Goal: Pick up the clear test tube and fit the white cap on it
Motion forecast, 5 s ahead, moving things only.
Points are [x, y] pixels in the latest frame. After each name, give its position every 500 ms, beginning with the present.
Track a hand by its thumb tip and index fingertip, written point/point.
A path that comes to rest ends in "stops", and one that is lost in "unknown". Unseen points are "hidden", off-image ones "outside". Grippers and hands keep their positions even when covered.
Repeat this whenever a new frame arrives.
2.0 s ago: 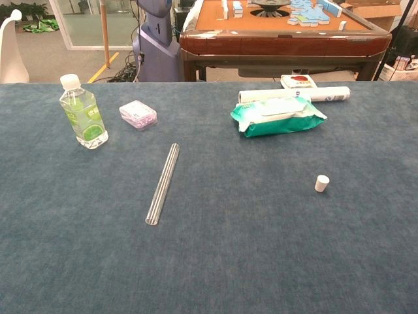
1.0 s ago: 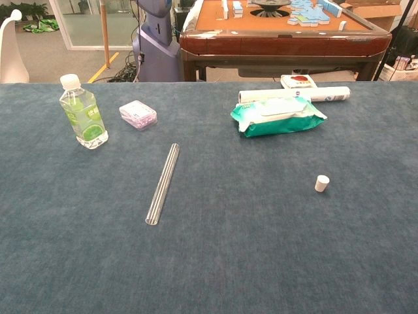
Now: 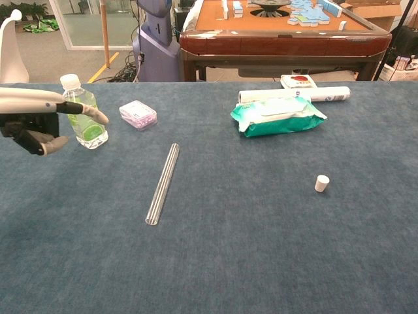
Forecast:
clear test tube: [163, 184] [163, 184] [163, 184] [160, 183] [152, 181] [138, 178] [126, 180] [123, 182] stops
left robot hand: [67, 139]/[107, 122] [118, 149]/[152, 133] [146, 159]/[177, 145] [146, 167]/[173, 155] [124, 168]/[150, 157] [94, 173]/[121, 162] [72, 182]/[101, 170] [71, 179]/[101, 165] [101, 179]/[117, 159] [122, 188]/[134, 171] [126, 190]/[137, 173]

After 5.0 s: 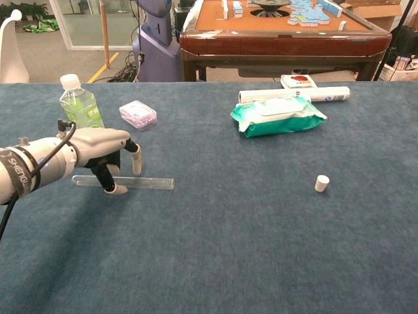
clear test tube: [123, 182] [123, 182] [123, 181] [120, 180] [112, 162] [97, 157] [91, 157] [92, 160] [92, 161] [90, 162] [89, 164]
left robot hand: [126, 190]/[137, 173] [128, 189]/[135, 176] [127, 186]/[134, 177] [123, 185]/[129, 176] [110, 167]/[118, 160] [95, 163]/[103, 154] [89, 164]/[97, 153] [89, 167]/[98, 156] [89, 168]/[97, 157] [88, 169]/[96, 159] [86, 170]/[95, 160]
right robot hand: outside outside outside outside outside [386, 144]/[381, 130] [361, 162]/[356, 148] [332, 181]/[327, 167] [322, 185]/[318, 172] [320, 186]/[317, 174] [318, 188]/[318, 178]

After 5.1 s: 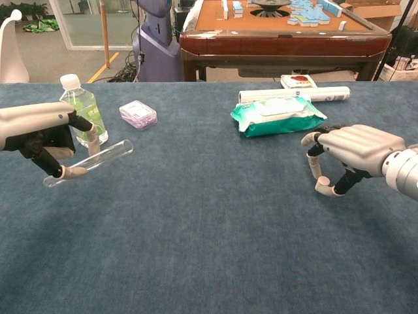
clear test tube: [89, 164] [88, 160] [110, 145] [150, 138] [165, 132] [170, 133] [169, 133] [171, 134] [172, 137] stops
small white cap: [322, 184] [323, 173] [280, 99] [235, 63] [223, 75] [223, 82] [223, 88] [221, 91] [220, 94] [221, 101] [227, 113]
left robot hand: [86, 170]/[95, 160] [86, 166]/[93, 156] [108, 151]/[115, 142] [147, 145]/[153, 135] [163, 138]/[169, 130] [168, 140]/[174, 131] [167, 140]/[173, 131] [169, 142]/[175, 133] [170, 144]/[176, 135] [171, 145]/[177, 136] [173, 143]/[180, 134]
right robot hand: [317, 188]/[319, 179] [317, 176]/[321, 167] [276, 100]/[280, 92] [232, 62]/[236, 55] [218, 75]/[223, 67] [217, 80]/[222, 74] [219, 86]/[223, 80] [216, 91]/[220, 83] [214, 94]/[218, 86] [211, 97]/[216, 90] [209, 100]/[213, 93]

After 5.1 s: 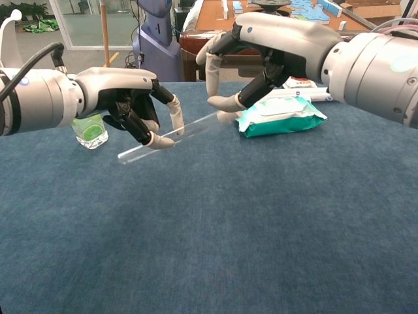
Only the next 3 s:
clear test tube: [172, 138] [165, 139] [135, 154] [127, 175] [131, 179] stops
small white cap: [228, 116] [227, 137] [193, 157] [181, 181] stops
left robot hand: [174, 143]/[180, 133] [166, 145]/[172, 136] [138, 159]/[144, 150] [133, 180]/[137, 173] [134, 182]/[145, 163] [80, 146]/[97, 120] outside
right robot hand: [208, 100]/[212, 94] [214, 90]/[213, 86] [284, 60]/[278, 54] [337, 65]/[330, 59] [350, 71]/[343, 64] outside outside

